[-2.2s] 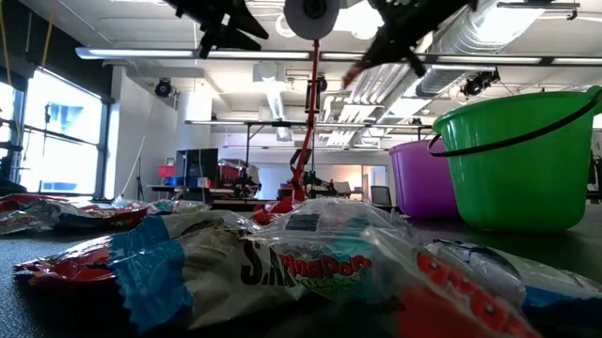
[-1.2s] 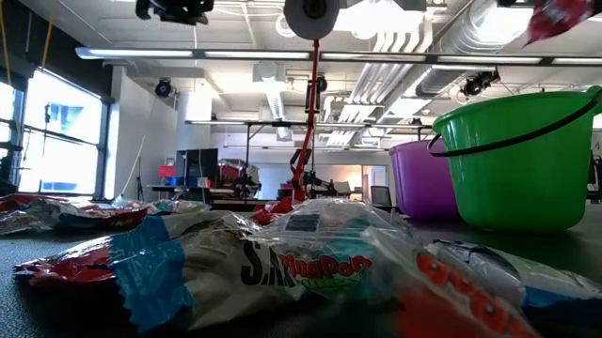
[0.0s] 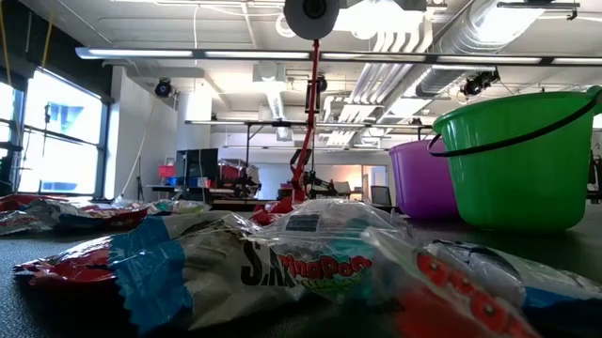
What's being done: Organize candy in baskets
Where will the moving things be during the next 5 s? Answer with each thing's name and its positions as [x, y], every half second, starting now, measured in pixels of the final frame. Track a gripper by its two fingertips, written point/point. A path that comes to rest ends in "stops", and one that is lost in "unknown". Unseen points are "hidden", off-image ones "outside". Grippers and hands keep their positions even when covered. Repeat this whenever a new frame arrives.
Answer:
pink candy in clear wrapper: [130, 205] [130, 205] [130, 205] [130, 205] [130, 205] [130, 205] [130, 205] [130, 205] [130, 205] [144, 203] [163, 200]
left gripper: outside outside outside outside outside [169, 99]/[182, 97] [127, 140]/[141, 140] [129, 185]/[138, 185] [140, 204]/[144, 202] [150, 205]/[154, 203] [165, 200]/[169, 199]
right gripper: outside outside outside outside outside outside [513, 1]/[522, 13] [499, 2]/[508, 12] outside outside outside

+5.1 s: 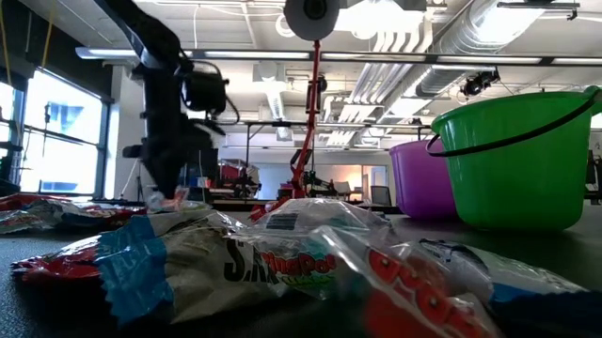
pink candy in clear wrapper: [167, 199] [248, 71] hidden hidden [305, 15] [319, 7] hidden hidden hidden hidden hidden
left gripper: [168, 199]/[172, 198] [248, 71]/[251, 69] outside outside [298, 22]/[299, 19] [312, 6]/[312, 5] [320, 0]/[321, 0] stops
right gripper: outside [466, 5]/[476, 15] [476, 28]/[488, 37] [475, 36]/[487, 41] [451, 46]/[463, 51] [386, 39]/[394, 47] [344, 21]/[349, 32] [334, 5]/[338, 17] [335, 0]/[338, 6] [334, 0]/[336, 0] [333, 0]/[334, 0]

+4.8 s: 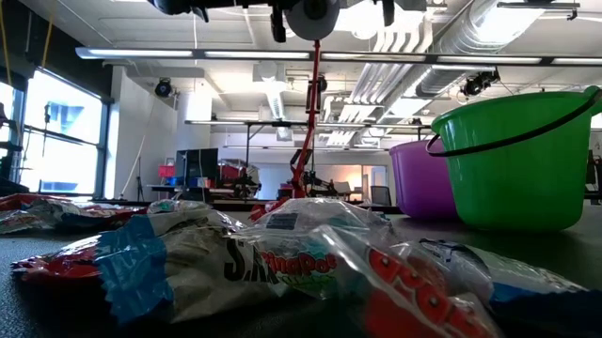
pink candy in clear wrapper: hidden hidden hidden hidden hidden hidden hidden [423, 93] [433, 106] hidden hidden
left gripper: [320, 0]/[321, 0] [321, 0]/[322, 0] [321, 0]/[322, 0] [321, 0]/[322, 0] [321, 0]/[322, 0] [319, 1]/[319, 0] [318, 1]/[317, 0] [316, 6]/[314, 0] [297, 36]/[298, 25] [255, 97]/[258, 87] [216, 158]/[213, 151]
right gripper: [333, 0]/[334, 0] [332, 0]/[333, 0] [331, 0]/[332, 0] [331, 0]/[332, 0] [332, 0]/[333, 0] [358, 30]/[360, 31] [385, 61]/[387, 62] [415, 89]/[418, 91] [424, 101]/[430, 103] [416, 99]/[429, 104] [411, 96]/[423, 102]

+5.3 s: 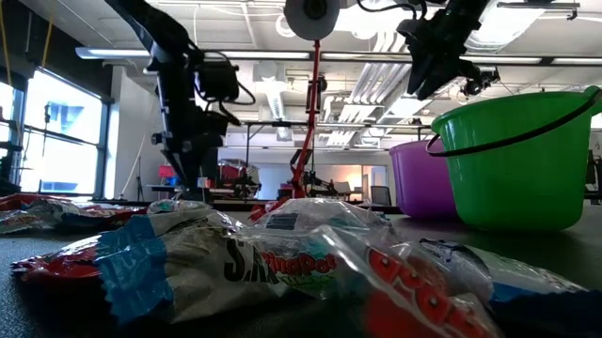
green candy in clear wrapper: [192, 207] [192, 207] [200, 200] [198, 192] [238, 98] [277, 3] hidden hidden hidden hidden hidden
left gripper: [193, 194]/[186, 190] [190, 208]/[184, 204] [191, 211]/[189, 208] [189, 205]/[187, 202] [232, 108]/[232, 104] [276, 10]/[277, 7] outside outside outside outside outside

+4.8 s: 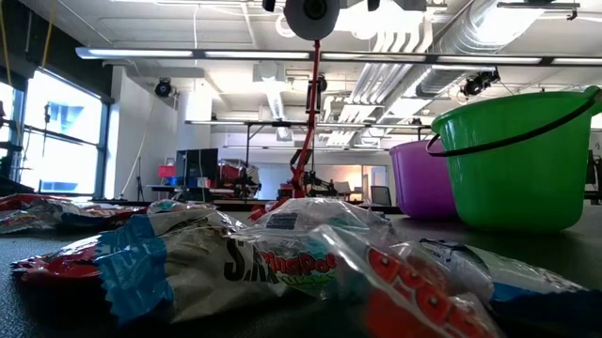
green candy in clear wrapper: hidden hidden hidden [372, 74] [419, 111] hidden hidden hidden hidden hidden hidden
left gripper: outside outside outside outside outside [269, 28]/[276, 19] [240, 89]/[238, 85] [218, 150]/[208, 147] [212, 183]/[202, 177] [208, 204]/[198, 197] [207, 207]/[198, 202]
right gripper: outside outside outside [371, 74]/[374, 76] [415, 111]/[419, 113] [417, 113]/[427, 118] [407, 104]/[419, 113] [400, 97]/[410, 108] [398, 94]/[408, 105] stops

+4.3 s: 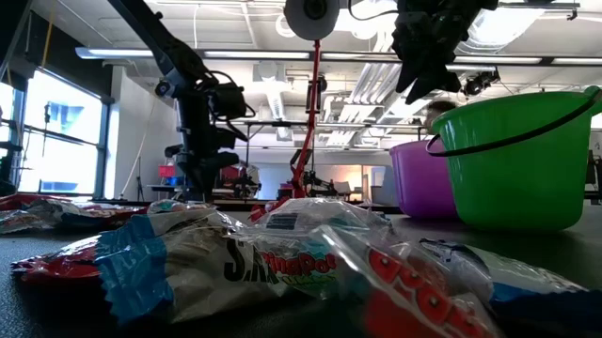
pale candy in clear wrapper: [200, 208] [200, 208] [199, 208] [202, 205] [221, 188] [260, 114] [303, 12] [305, 3] hidden hidden hidden
left gripper: [209, 203]/[198, 195] [207, 206]/[198, 200] [206, 209]/[198, 205] [209, 207]/[202, 205] [227, 189]/[222, 186] [262, 114]/[260, 111] [301, 11]/[301, 9] [302, 0]/[302, 0] stops
right gripper: [397, 92]/[406, 104] [397, 92]/[406, 104] [397, 92]/[406, 104] [396, 91]/[405, 104] [389, 88]/[397, 100] [365, 57]/[371, 72] [331, 8]/[333, 20] [322, 0]/[323, 0] [315, 0]/[316, 0] stops

